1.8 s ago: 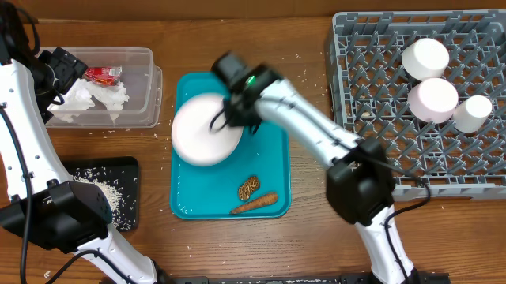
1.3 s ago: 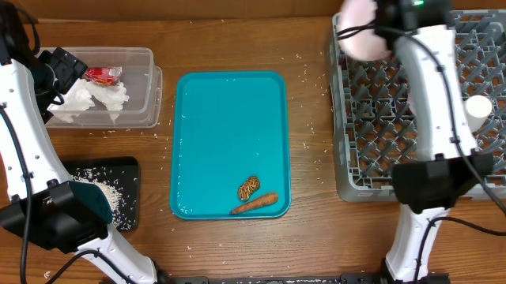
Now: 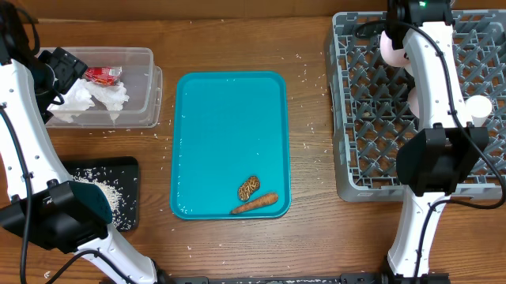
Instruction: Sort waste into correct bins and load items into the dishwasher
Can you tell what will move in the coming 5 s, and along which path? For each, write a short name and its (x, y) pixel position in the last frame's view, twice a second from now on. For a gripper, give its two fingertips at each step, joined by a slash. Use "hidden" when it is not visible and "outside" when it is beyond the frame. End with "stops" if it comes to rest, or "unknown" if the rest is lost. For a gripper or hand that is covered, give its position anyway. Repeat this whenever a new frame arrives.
robot's left gripper: (53, 113)/(80, 77) (53, 113)/(80, 77) (53, 113)/(80, 77) (53, 113)/(80, 77) (53, 113)/(80, 77) (53, 113)/(80, 77) (127, 122)/(158, 94) (210, 156)/(248, 155) (228, 169)/(262, 185) (230, 176)/(254, 189) (235, 183)/(251, 190)
robot's right gripper: (440, 37)/(440, 37) (411, 43)/(436, 47) (339, 23)/(380, 40) (394, 24)/(430, 52) outside outside stops

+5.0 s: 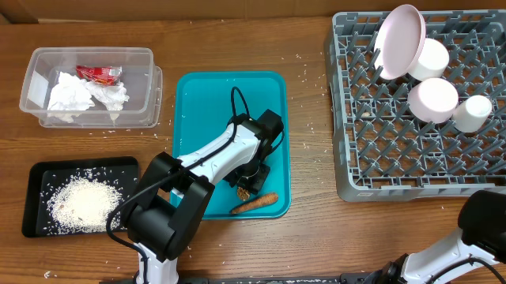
brown textured food piece: (245, 189) (238, 192) (184, 159) (110, 163) (89, 172) (98, 189) stops
robot's left gripper: (235, 183)/(251, 190) (231, 189)/(241, 192) (172, 148)/(181, 146) (105, 167)/(113, 160) (84, 178)/(92, 168) (91, 198)/(101, 184) (93, 201)/(106, 182) (132, 145)/(156, 130) (241, 168)/(271, 184) (241, 188)/(262, 204) (247, 194)/(265, 210)

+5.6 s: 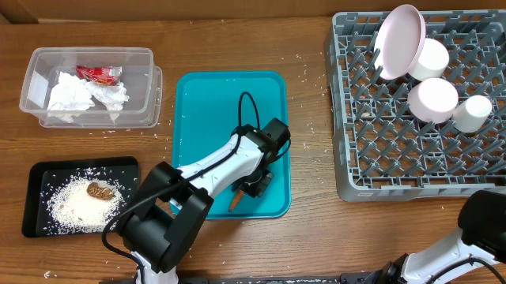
orange carrot: (241, 192) (213, 171) (136, 170) (82, 188) (78, 203) (84, 205) stops
robot's left gripper: (239, 183)/(249, 189) (211, 169)/(217, 170) (126, 157)/(132, 154) (64, 191)/(67, 185) (71, 208)/(76, 197) (83, 197)/(87, 188) (90, 199)/(107, 173) (128, 228)/(156, 199) (103, 230)/(135, 198) (119, 181)/(155, 175) (148, 167)/(186, 169)

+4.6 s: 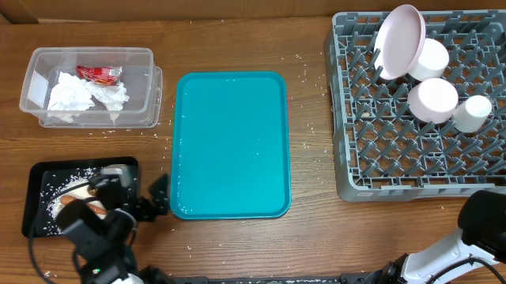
robot's left gripper: (133, 176)/(168, 176) (147, 164)/(186, 166) (143, 168)/(183, 169) (141, 165)/(183, 167) (136, 166)/(179, 166) stops
robot's right gripper: outside outside outside outside outside outside outside outside (490, 40)/outside (417, 126)/(449, 145) (395, 150)/(426, 159)

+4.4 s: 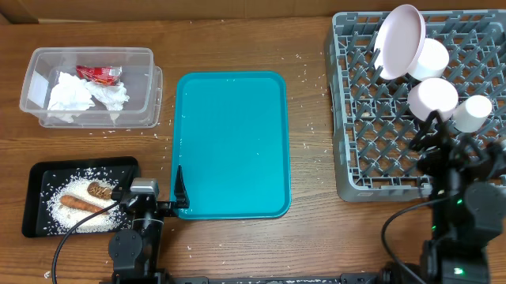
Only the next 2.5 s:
robot's right gripper: (430, 114)/(463, 135) (398, 150)/(430, 160) (384, 152)/(416, 158) (373, 157)/(413, 159) stops

